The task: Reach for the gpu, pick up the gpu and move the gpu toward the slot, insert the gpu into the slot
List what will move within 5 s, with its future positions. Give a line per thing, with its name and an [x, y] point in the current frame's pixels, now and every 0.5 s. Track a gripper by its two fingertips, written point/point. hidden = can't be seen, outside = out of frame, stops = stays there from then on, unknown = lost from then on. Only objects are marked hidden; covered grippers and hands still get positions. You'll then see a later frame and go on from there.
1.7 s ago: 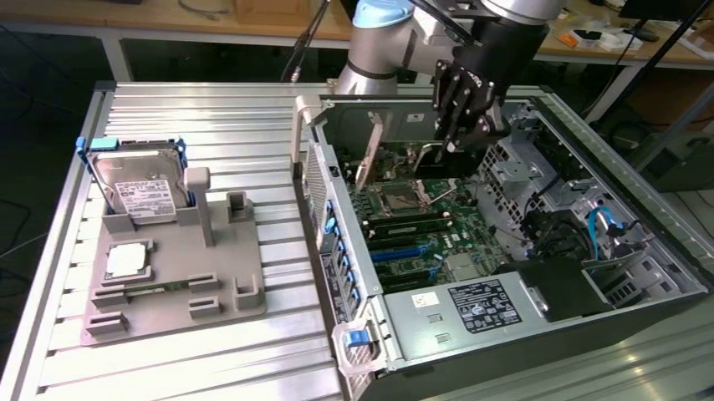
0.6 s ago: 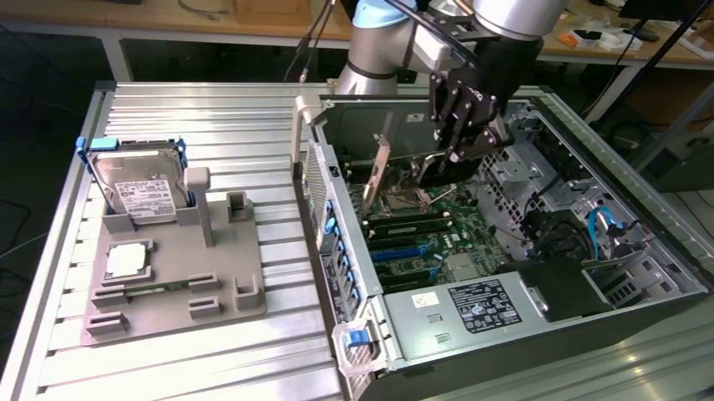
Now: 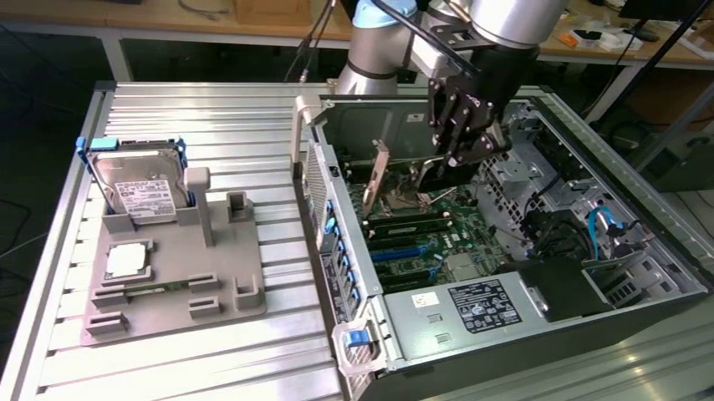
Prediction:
graphics card: [423, 177] [420, 180] [418, 184] [416, 188] [416, 192] [415, 195] [415, 199] [413, 202] [412, 205] [411, 209] [410, 214]
gripper: [438, 159]/[445, 168] [438, 162]/[444, 171] [436, 166]/[442, 176] [434, 171]/[440, 180] [435, 175]/[440, 185] [436, 180]/[441, 190] [435, 184]/[440, 193] [433, 187]/[438, 197] [429, 190]/[435, 200] [425, 193]/[430, 203] [423, 198]/[428, 207]

